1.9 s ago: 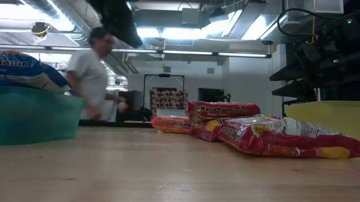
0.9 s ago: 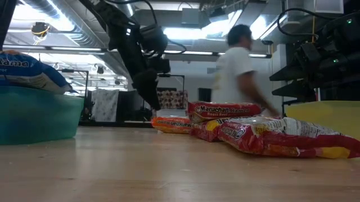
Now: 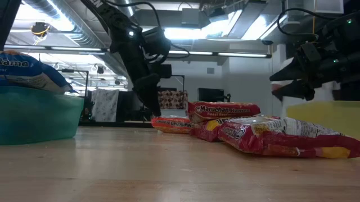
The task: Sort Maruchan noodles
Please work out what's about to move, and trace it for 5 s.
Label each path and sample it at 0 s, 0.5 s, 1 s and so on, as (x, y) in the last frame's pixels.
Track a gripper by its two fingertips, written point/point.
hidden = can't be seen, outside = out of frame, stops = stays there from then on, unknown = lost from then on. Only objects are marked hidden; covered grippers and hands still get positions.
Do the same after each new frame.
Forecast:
orange ramen packet: (173, 125) (173, 125) (176, 125) (174, 122) (170, 110) (173, 89) (177, 75) (181, 91) (180, 105) (177, 113) (178, 115)
red roast beef ramen packet: (223, 112) (223, 112) (223, 112) (223, 112) (222, 112) (218, 112) (215, 112) stops
robot's left gripper: (158, 116)/(160, 116) (158, 119)/(159, 119) (159, 126)/(161, 127) (160, 127)/(160, 127) (157, 91)/(157, 91) (167, 67)/(167, 67) (177, 53)/(177, 53) (183, 73)/(183, 73) (184, 94)/(184, 94) (172, 111)/(172, 111) (175, 110)/(176, 110)

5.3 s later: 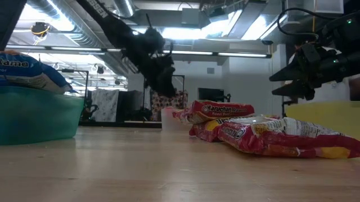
red roast beef ramen packet: (215, 112) (215, 112) (215, 112) (215, 112) (215, 112) (215, 112) (200, 111) (195, 111) stops
red roast beef ramen packet: (228, 128) (228, 128) (228, 128) (228, 128) (228, 128) (228, 128) (216, 130) (212, 130) stops
robot's left gripper: (172, 98)/(176, 97) (167, 100)/(171, 101) (167, 114)/(170, 114) (167, 114)/(170, 114) (165, 69)/(168, 68) (162, 61)/(165, 58) (162, 61)/(165, 57) (157, 65)/(157, 64) (167, 98)/(163, 99) (177, 101)/(171, 105) (186, 107)/(180, 112)
robot's right gripper: (271, 80)/(274, 93) (271, 80)/(274, 93) (271, 80)/(274, 93) (271, 80)/(274, 93) (269, 84)/(277, 93) (259, 112)/(272, 114) (215, 120)/(227, 121) (220, 85)/(225, 83) (254, 64)/(255, 63) (286, 40)/(285, 43) (295, 28)/(291, 34)

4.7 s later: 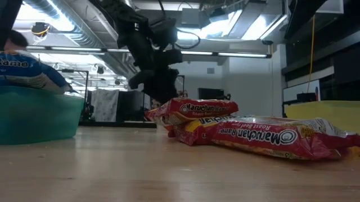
orange ramen packet: hidden hidden hidden hidden hidden hidden (188, 105) (186, 95) (184, 94) (182, 105) (179, 109)
red roast beef ramen packet: (192, 112) (192, 112) (192, 112) (192, 112) (187, 113) (182, 115) (176, 117) (167, 119) (163, 120) stops
red roast beef ramen packet: (211, 130) (211, 130) (211, 130) (211, 130) (212, 130) (214, 130) (216, 130) stops
robot's left gripper: (178, 104)/(171, 108) (187, 112)/(179, 116) (181, 119)/(170, 121) (185, 130)/(174, 134) (182, 132)/(182, 132) (182, 118)/(182, 118) (182, 99)/(182, 99) (177, 85)/(177, 85) (173, 90)/(173, 90) (169, 105)/(169, 105) (165, 108)/(168, 108)
robot's right gripper: (291, 32)/(289, 37) (295, 27)/(292, 34) (294, 27)/(291, 34) (292, 27)/(290, 33) (291, 27)/(289, 33) (290, 26)/(290, 33) (286, 26)/(289, 33) stops

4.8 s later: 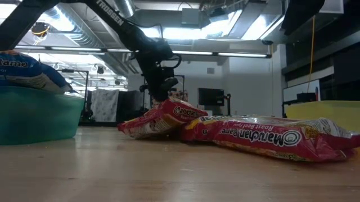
robot's left gripper: (166, 106)/(167, 106) (152, 107)/(154, 109) (174, 79)/(178, 79) (182, 105)/(186, 105) (183, 94)/(186, 93) (184, 46)/(185, 42) (162, 61)/(161, 56) (123, 101)/(117, 99) (133, 112)/(126, 109) (140, 134)/(135, 136) (141, 136)/(141, 137)
robot's right gripper: (285, 26)/(288, 33) (285, 26)/(289, 33) (283, 26)/(287, 32) (283, 26)/(287, 32) (284, 26)/(287, 32) (291, 29)/(300, 32) (296, 23)/(306, 29) (301, 40)/(309, 42) stops

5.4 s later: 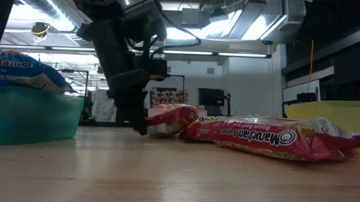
red roast beef ramen packet: (168, 121) (204, 82) (234, 52) (277, 54) (310, 58) (327, 67) (330, 79) (334, 91) (335, 98) (335, 118) hidden
robot's left gripper: (143, 134)/(144, 134) (180, 92)/(180, 92) (214, 62)/(214, 62) (248, 73)/(248, 73) (280, 74)/(280, 74) (285, 74)/(285, 74) (293, 66)/(293, 66) (303, 90)/(303, 90) (300, 100)/(300, 100) (294, 96)/(295, 101) (245, 56)/(244, 56)
robot's right gripper: (299, 38)/(307, 41) (296, 37)/(305, 40) (292, 34)/(302, 37) (290, 19)/(301, 24) (289, 18)/(301, 24) (289, 18)/(301, 25) (289, 18)/(300, 24) (289, 18)/(300, 24) (289, 18)/(300, 24) stops

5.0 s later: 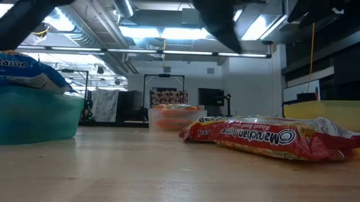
red roast beef ramen packet: (218, 130) (218, 130) (218, 130) (218, 130) (220, 130) (220, 130) (221, 128) (225, 114) (234, 91) (249, 71) (259, 71)
robot's left gripper: (245, 56)/(244, 56) (185, 50)/(184, 47) (184, 105)/(187, 103) (181, 112)/(191, 106) (188, 134)/(199, 132) (188, 139)/(199, 137) (201, 141)/(201, 141) (211, 102)/(211, 102) (231, 68)/(231, 68) (247, 46)/(247, 45) (259, 49)/(259, 49)
robot's right gripper: (291, 20)/(301, 26) (292, 27)/(302, 31) (292, 29)/(302, 34) (291, 29)/(302, 34) (291, 29)/(302, 34) (292, 29)/(302, 34) (292, 29)/(302, 34) (290, 27)/(301, 33) (289, 26)/(300, 32) (286, 20)/(299, 26) (290, 13)/(302, 21)

